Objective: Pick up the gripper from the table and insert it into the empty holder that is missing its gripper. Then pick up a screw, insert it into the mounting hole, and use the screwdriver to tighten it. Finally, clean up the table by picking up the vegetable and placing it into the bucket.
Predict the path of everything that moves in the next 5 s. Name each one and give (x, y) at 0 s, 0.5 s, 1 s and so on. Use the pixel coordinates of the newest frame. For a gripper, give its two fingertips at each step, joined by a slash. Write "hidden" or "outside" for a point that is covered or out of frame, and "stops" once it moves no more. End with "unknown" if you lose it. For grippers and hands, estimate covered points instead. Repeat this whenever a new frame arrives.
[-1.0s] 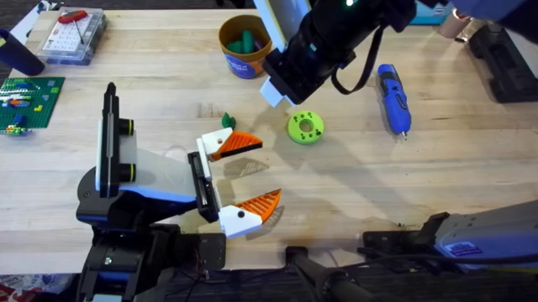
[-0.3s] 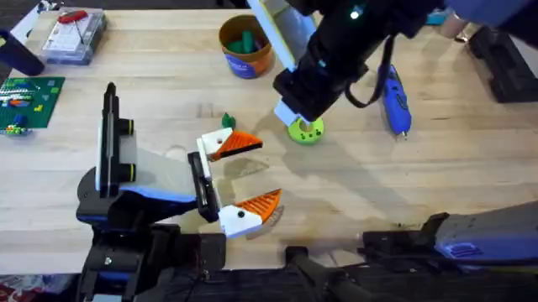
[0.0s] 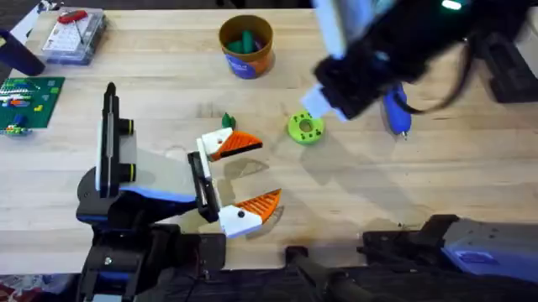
robot's right gripper: (316, 109)/(316, 109) (337, 128)/(340, 126) (308, 137)/(346, 117) (298, 137)/(334, 122) (304, 144)/(331, 131) (306, 141)/(329, 129) (305, 137)/(328, 125) (307, 135)/(327, 125) (311, 132)/(331, 124) (311, 133)/(329, 126) (311, 132)/(327, 126)

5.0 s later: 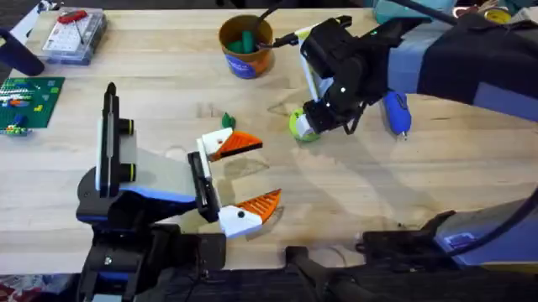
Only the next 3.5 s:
robot's right gripper: (311, 132)/(327, 126) (311, 132)/(324, 127) (313, 132)/(322, 128) (318, 130)/(318, 130) (318, 130)/(318, 130) (321, 110)/(321, 110) (321, 74)/(321, 74) (273, 65)/(273, 65)

